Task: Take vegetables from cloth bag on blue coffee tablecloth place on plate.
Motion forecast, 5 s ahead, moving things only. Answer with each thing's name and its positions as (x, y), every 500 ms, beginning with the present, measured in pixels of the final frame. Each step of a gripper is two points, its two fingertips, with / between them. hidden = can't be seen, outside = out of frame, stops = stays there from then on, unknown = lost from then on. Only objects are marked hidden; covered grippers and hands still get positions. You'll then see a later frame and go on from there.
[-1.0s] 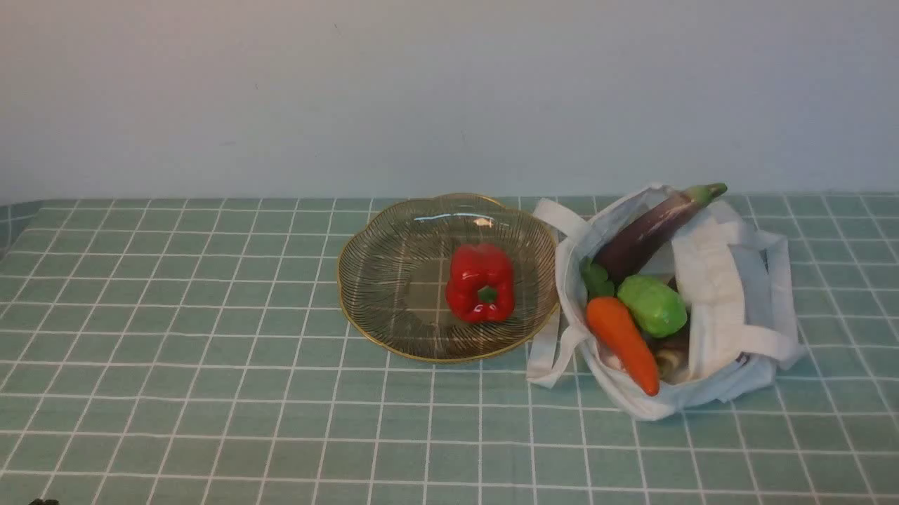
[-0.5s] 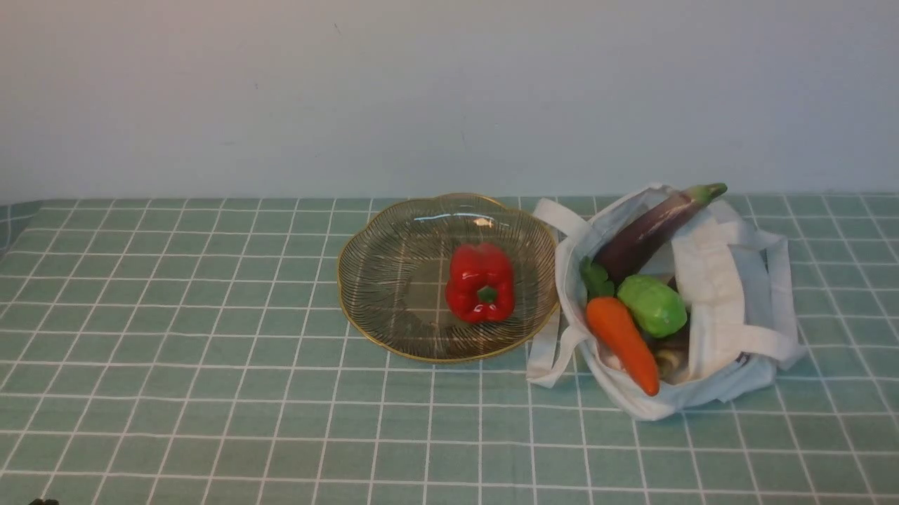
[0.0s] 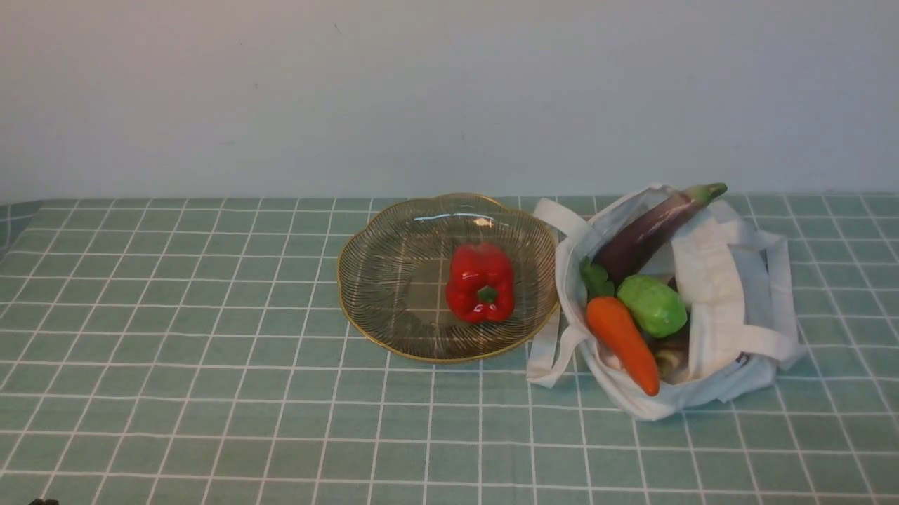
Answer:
purple eggplant: (652, 231) (652, 231) (652, 231) (652, 231) (652, 231) (652, 231) (652, 231) (651, 230) (660, 216) (651, 183) (521, 168)
robot's right gripper: outside outside outside outside (835, 416)/(837, 416) (709, 284)/(744, 285) (679, 196)/(727, 206) (666, 190)/(710, 201) (672, 176)/(699, 184) (728, 52)/(755, 58) (532, 88)/(557, 92)

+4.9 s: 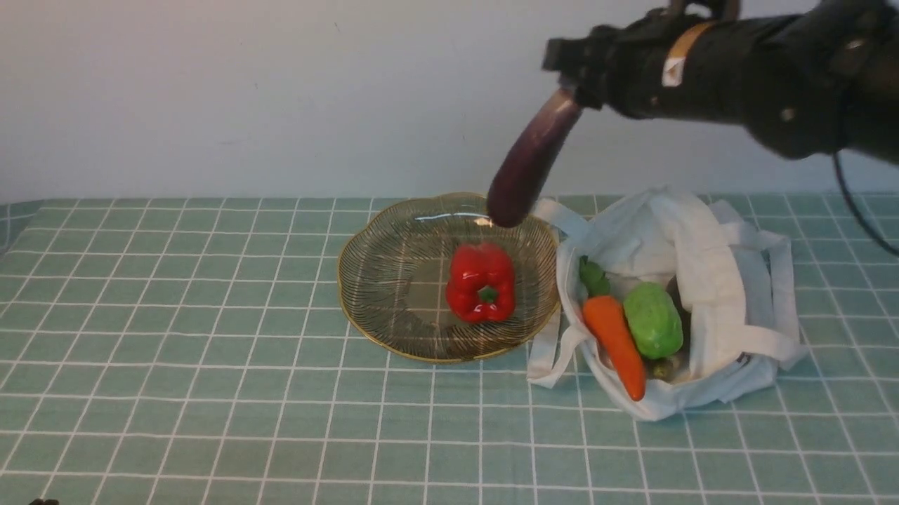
purple eggplant: (534, 157) (441, 234) (447, 233) stops
robot's right gripper: (564, 74)/(589, 79) (456, 139)/(490, 142) (521, 80)/(586, 76) outside outside outside outside outside outside outside outside

